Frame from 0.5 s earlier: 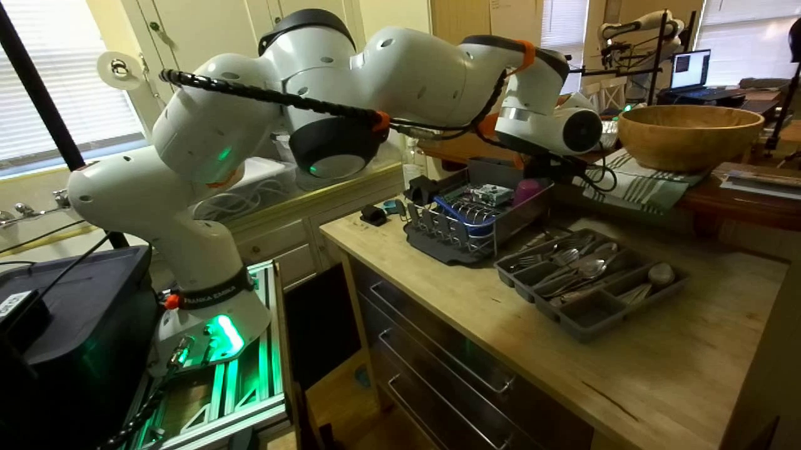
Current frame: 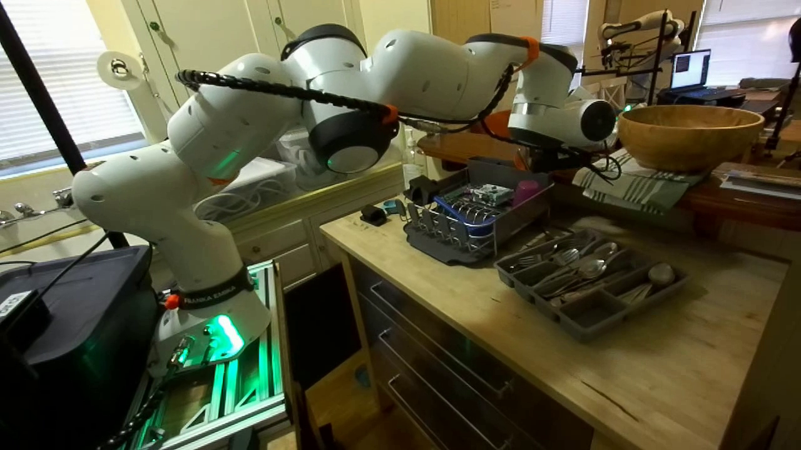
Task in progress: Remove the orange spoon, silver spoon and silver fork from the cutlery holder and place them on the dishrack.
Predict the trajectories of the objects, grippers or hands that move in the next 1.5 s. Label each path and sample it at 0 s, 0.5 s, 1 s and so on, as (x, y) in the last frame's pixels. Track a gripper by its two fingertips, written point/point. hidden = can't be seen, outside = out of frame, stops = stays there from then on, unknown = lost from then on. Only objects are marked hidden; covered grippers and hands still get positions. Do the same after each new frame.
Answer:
gripper: (531, 133)/(528, 133) (537, 137)/(533, 137) (537, 143)/(532, 144) (568, 122)/(544, 126)

